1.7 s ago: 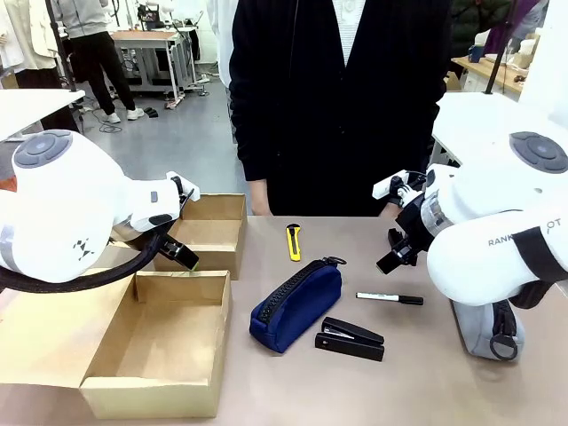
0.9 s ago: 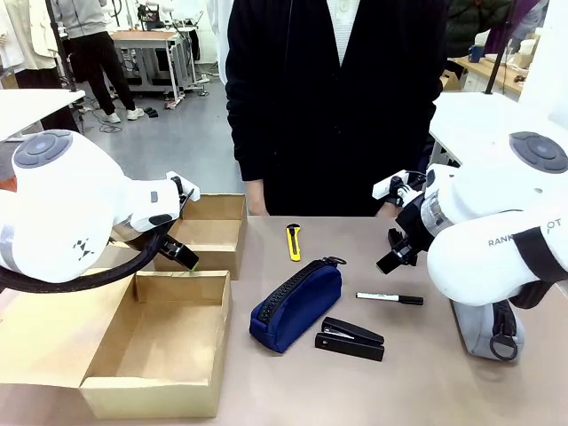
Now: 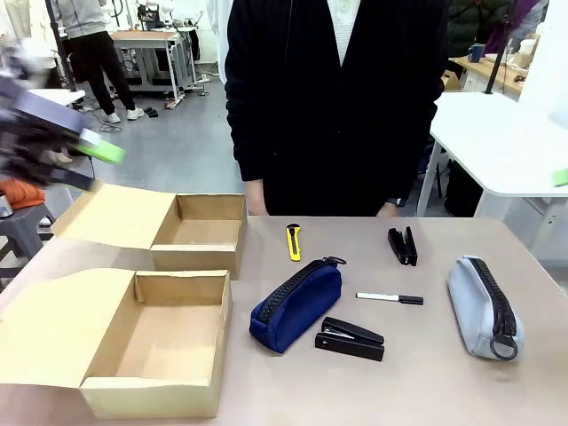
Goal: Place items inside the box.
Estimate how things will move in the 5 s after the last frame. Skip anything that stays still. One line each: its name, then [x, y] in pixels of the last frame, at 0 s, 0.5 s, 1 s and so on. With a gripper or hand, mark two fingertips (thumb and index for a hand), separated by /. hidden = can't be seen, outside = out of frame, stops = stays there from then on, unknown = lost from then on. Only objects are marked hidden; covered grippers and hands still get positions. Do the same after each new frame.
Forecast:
light grey pencil case: [485, 308] [485, 308] [485, 308] [485, 308] [485, 308] [480, 303] [429, 269] [345, 222] [317, 222] [288, 223] [259, 223]
hand on the left: [268, 221]/[261, 233] [268, 221]/[261, 233] [267, 221]/[260, 233] [265, 220]/[258, 233] [266, 218]/[258, 231] [266, 216]/[257, 227] [281, 197]/[275, 208] [300, 170]/[300, 183] [292, 173]/[290, 184] [284, 175]/[281, 185] [276, 177]/[271, 186]
hand on the right: [374, 222]/[380, 236] [374, 222]/[380, 236] [372, 222]/[378, 236] [357, 199]/[354, 210] [449, 256]/[472, 270] [464, 274]/[489, 286] [424, 254]/[448, 264] [352, 210]/[370, 217] [352, 212]/[368, 219] [352, 214]/[366, 222] [352, 215]/[364, 225]
robot's left gripper: [128, 170]/[105, 191] outside outside outside outside stops
robot's right gripper: [565, 196]/[539, 182] outside outside outside outside outside outside outside [512, 240]/[494, 226] [439, 269]/[423, 272] [413, 290]/[384, 292]

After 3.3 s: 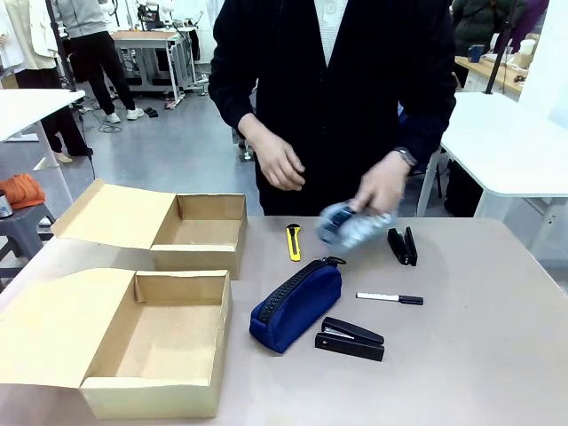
light grey pencil case: [357, 222] [328, 222] [299, 222] [271, 223] [242, 223] [213, 223] [196, 224] stops
hand on the left: [304, 170]/[304, 183] [295, 172]/[294, 184] [287, 174]/[285, 185] [279, 176]/[275, 186] [271, 178]/[265, 187] [262, 181]/[256, 188] [246, 194]/[239, 203] [228, 213]/[221, 226] [228, 214]/[221, 227] [234, 214]/[227, 227] [252, 217]/[244, 229]
hand on the right: [352, 209]/[371, 216] [352, 211]/[369, 218] [352, 213]/[367, 221] [352, 215]/[365, 224] [352, 216]/[363, 226] [352, 218]/[361, 229] [352, 219]/[359, 231] outside outside [362, 220]/[369, 232] [361, 217]/[370, 229]
robot's right gripper: outside outside [430, 278]/[414, 285] [442, 273]/[423, 276] [408, 291]/[378, 292] [408, 291]/[378, 292] [391, 295]/[353, 292] [329, 263]/[280, 245] [323, 294]/[278, 279] [308, 299]/[268, 283] [294, 305]/[285, 302]

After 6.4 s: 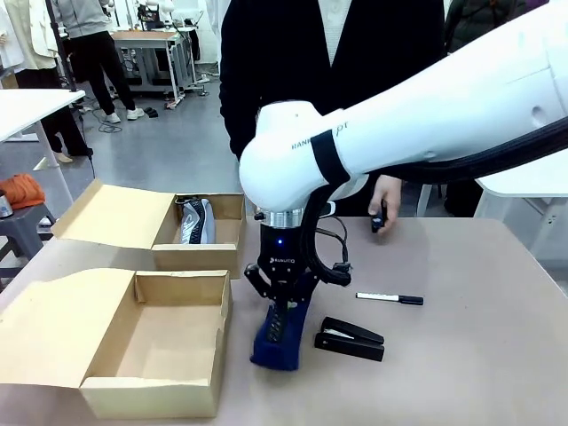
navy blue pencil case: [284, 319] [364, 351] [438, 325] [476, 280] [421, 279] [226, 263] [162, 273] [134, 308] [142, 325] [149, 332] [153, 330]
small black stapler: [379, 216] [342, 189] [270, 187] [187, 200] [180, 228] [178, 233] hidden hidden hidden hidden hidden
hand on the left: outside [327, 172]/[331, 193] [271, 181]/[265, 191] [196, 196]/[178, 195] [199, 205]/[190, 218] [247, 185]/[234, 192] outside outside outside outside outside
hand on the right: [372, 212]/[381, 233] [338, 182]/[344, 201] [342, 190]/[348, 205] [361, 216]/[369, 225] [369, 220]/[376, 232] [361, 220]/[368, 232] [352, 220]/[359, 233] [348, 220]/[355, 233] [347, 221]/[354, 233] stops
robot's right gripper: [283, 317]/[280, 317] [349, 356]/[344, 358] [487, 356]/[484, 357] [487, 288]/[484, 287] [454, 282]/[451, 281] [212, 260]/[208, 257] [174, 269]/[170, 267] [144, 297]/[140, 295] [146, 313]/[142, 312] [152, 335]/[149, 334] [175, 333]/[126, 324]

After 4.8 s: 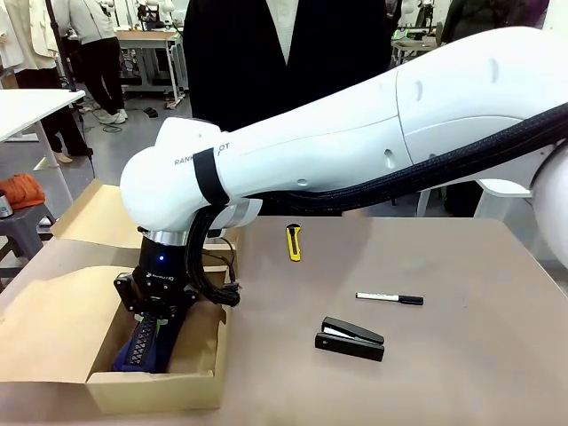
yellow utility knife: [294, 242] [294, 242] [294, 242] hidden hidden [224, 204] [225, 224] [225, 236] stops
hand on the left: outside outside [291, 195]/[292, 209] [301, 238]/[291, 249] outside [238, 196]/[228, 209] [242, 202]/[228, 217] [268, 197]/[256, 217] [273, 209]/[264, 225] outside outside
hand on the right: [343, 223]/[350, 234] [346, 223]/[353, 234] [361, 220]/[368, 233] [375, 222]/[382, 234] [382, 224]/[389, 236] [379, 222]/[385, 234] [375, 221]/[381, 234] [370, 220]/[376, 233] [361, 221]/[368, 233] [351, 220]/[358, 233] [347, 219]/[354, 233]
robot's right gripper: [162, 336]/[135, 330] [167, 336]/[133, 330] [186, 310]/[132, 301] [222, 304]/[164, 294] [284, 287]/[232, 277] [419, 300]/[381, 275] [500, 230]/[499, 179] [517, 258]/[529, 208] [523, 246]/[532, 193] [523, 246]/[532, 194] [515, 248]/[520, 198]

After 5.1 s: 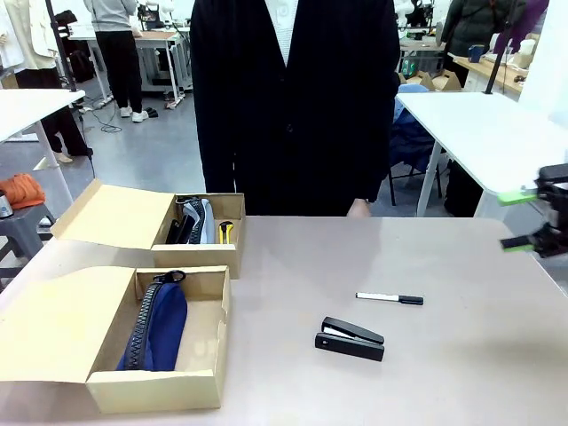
white marker with black cap: [390, 298] [390, 298] [390, 298] [390, 298] [384, 291] [362, 262] [330, 212] [283, 186] [236, 217] [234, 231] [236, 234]
hand on the left: outside outside outside outside [264, 225]/[255, 237] outside outside [285, 183]/[293, 194] [241, 213]/[234, 225] [242, 216]/[218, 237] [283, 190]/[278, 202]
hand on the right: [346, 219]/[353, 233] [350, 218]/[357, 232] [343, 214]/[351, 223] [363, 243]/[376, 262] [373, 276]/[385, 292] [363, 254]/[367, 268] [328, 208]/[335, 219] [313, 183]/[307, 200] outside outside outside
robot's right gripper: [502, 245]/[498, 200] [437, 250]/[414, 245] [523, 293]/[523, 316] [426, 250]/[447, 291] [502, 220]/[519, 260] outside outside [400, 254]/[398, 280] [376, 271]/[374, 299] [354, 311]/[352, 346] [346, 332]/[343, 366]

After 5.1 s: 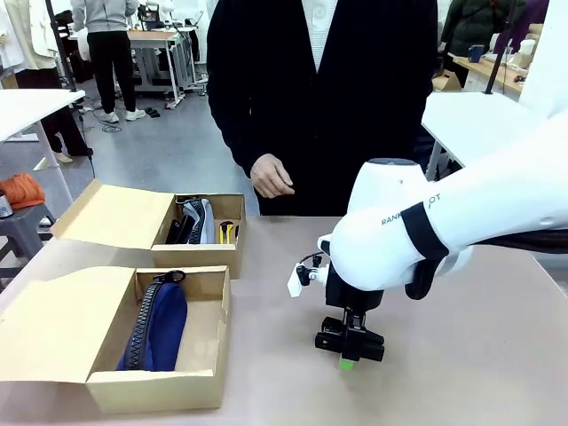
large black stapler: [350, 339] [350, 339] [350, 339] [350, 338] [351, 337] [346, 336] [307, 327] [267, 319] [313, 289] [398, 289] [398, 298]
hand on the left: [292, 184]/[293, 193] outside outside outside outside outside outside [146, 166]/[146, 189] [161, 141]/[158, 162] [225, 162]/[201, 173] [241, 191]/[225, 190]
hand on the right: outside outside outside outside outside outside outside [125, 219]/[120, 247] [149, 189]/[130, 220] [208, 196]/[194, 219] [225, 219]/[234, 234]
robot's right gripper: [345, 333]/[342, 367] [344, 319]/[339, 353] [347, 324]/[342, 358] [344, 337]/[342, 346] [345, 332]/[343, 347] [351, 328]/[342, 341] [356, 319]/[340, 330] [290, 304]/[266, 311] [316, 285]/[290, 281] [403, 290]/[380, 274] [402, 302]/[378, 287]

